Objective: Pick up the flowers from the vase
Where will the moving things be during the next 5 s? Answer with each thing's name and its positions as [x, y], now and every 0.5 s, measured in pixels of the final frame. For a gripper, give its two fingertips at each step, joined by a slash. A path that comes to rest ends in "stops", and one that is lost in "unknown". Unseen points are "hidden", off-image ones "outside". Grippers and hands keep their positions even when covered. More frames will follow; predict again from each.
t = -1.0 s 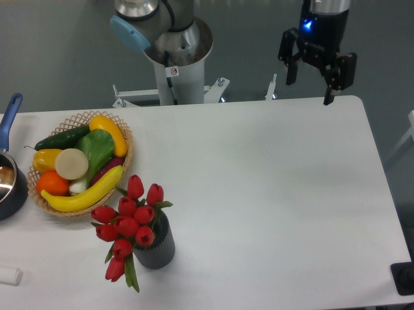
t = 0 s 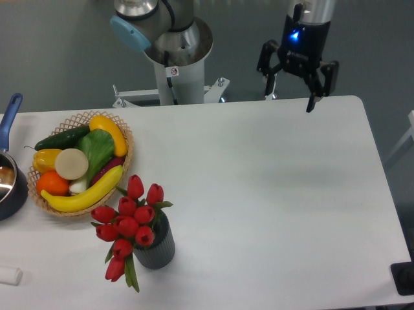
gripper: [306, 109]/[269, 93] [292, 128]/[250, 116] [251, 145]/[212, 129] [216, 152]/[179, 129] [199, 167]/[165, 141] [195, 194]/[161, 169] [189, 216]/[157, 189] [174, 226]/[145, 197] [170, 236]/[142, 206] [161, 242]/[134, 211] [154, 243]/[132, 216]

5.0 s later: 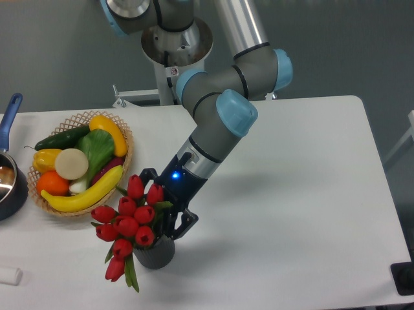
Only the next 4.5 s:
red tulip bouquet: [129, 227] [129, 229] [128, 227] [124, 216] [121, 208] [118, 198] [115, 186] [136, 176] [240, 166] [298, 161]
gripper: [154, 243]/[132, 216] [146, 240]/[131, 222] [147, 238]/[133, 222] [141, 228]/[125, 212] [138, 221]/[122, 204] [138, 218]/[119, 201] [137, 212]/[115, 195] [129, 194]/[104, 177] [231, 187]/[202, 174] [323, 177]/[295, 169]

